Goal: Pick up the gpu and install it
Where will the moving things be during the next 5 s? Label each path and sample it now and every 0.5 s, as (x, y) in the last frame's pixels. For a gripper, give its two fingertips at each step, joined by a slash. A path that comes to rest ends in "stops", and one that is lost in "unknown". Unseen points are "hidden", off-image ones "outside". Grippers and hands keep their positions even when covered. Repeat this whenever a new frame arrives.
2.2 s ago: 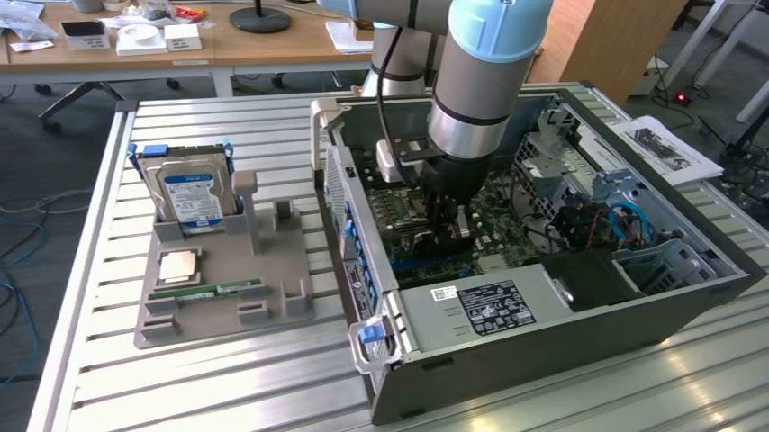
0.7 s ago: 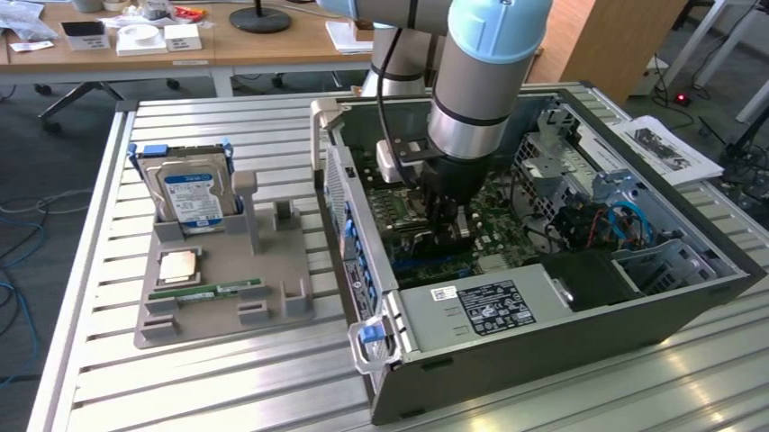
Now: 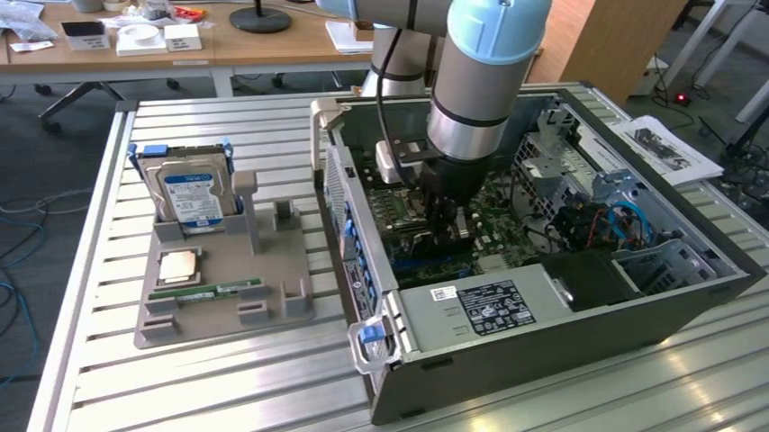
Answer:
gripper: (427, 240)/(431, 250) (427, 240)/(431, 250) (427, 240)/(431, 250) (427, 240)/(431, 250) (427, 240)/(431, 250) (427, 240)/(431, 250) (426, 238)/(431, 252) (425, 233)/(434, 257) (423, 227)/(436, 261) (423, 224)/(438, 262) (424, 219)/(439, 257)

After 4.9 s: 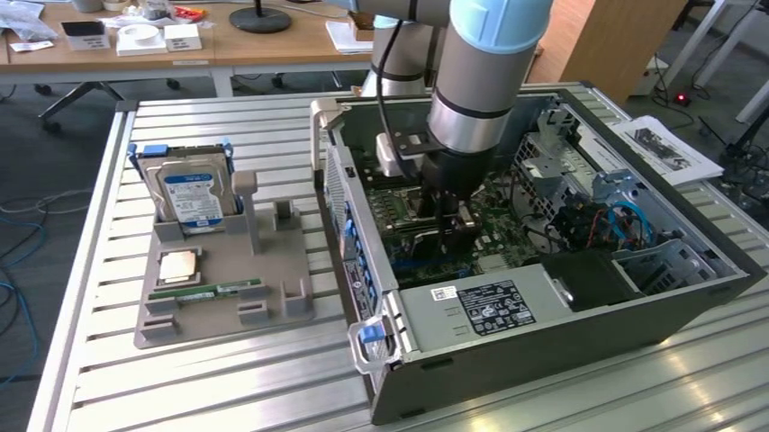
gripper: (424, 220)/(439, 258) (426, 213)/(441, 251) (428, 204)/(444, 242) (430, 196)/(447, 234) (433, 188)/(449, 227) (434, 182)/(451, 221) (436, 177)/(453, 216) (437, 173)/(455, 211) stops

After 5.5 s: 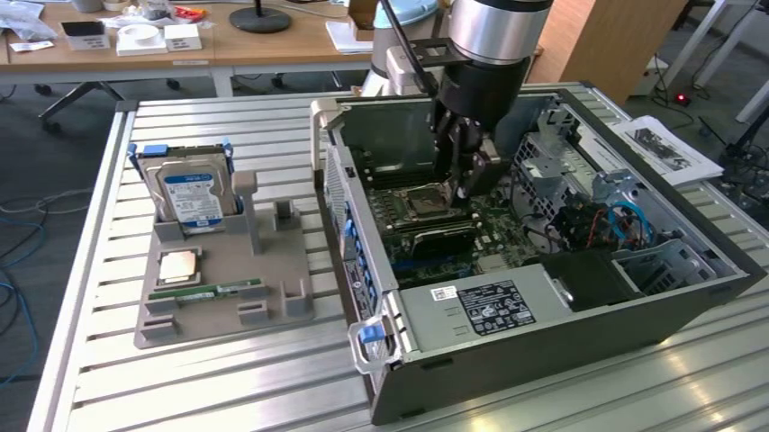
gripper: (439, 168)/(456, 206) (440, 175)/(453, 203) (443, 183)/(449, 197) (446, 190)/(446, 190) (446, 190)/(446, 190) (446, 190)/(446, 190) (444, 194)/(445, 195) (443, 200)/(443, 200) (441, 205)/(441, 206) (440, 210)/(440, 211) (439, 213)/(439, 214)

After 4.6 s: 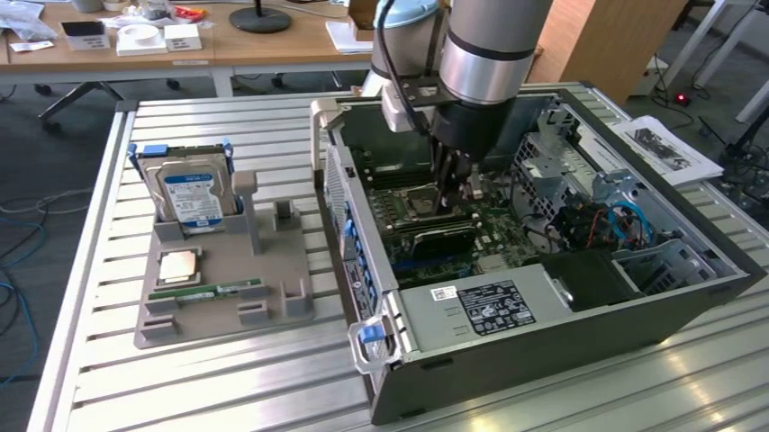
gripper: (439, 211)/(440, 212) (439, 213)/(439, 214) (439, 213)/(439, 213) (438, 213)/(438, 213) (437, 217)/(437, 218) (435, 222)/(435, 222) stops

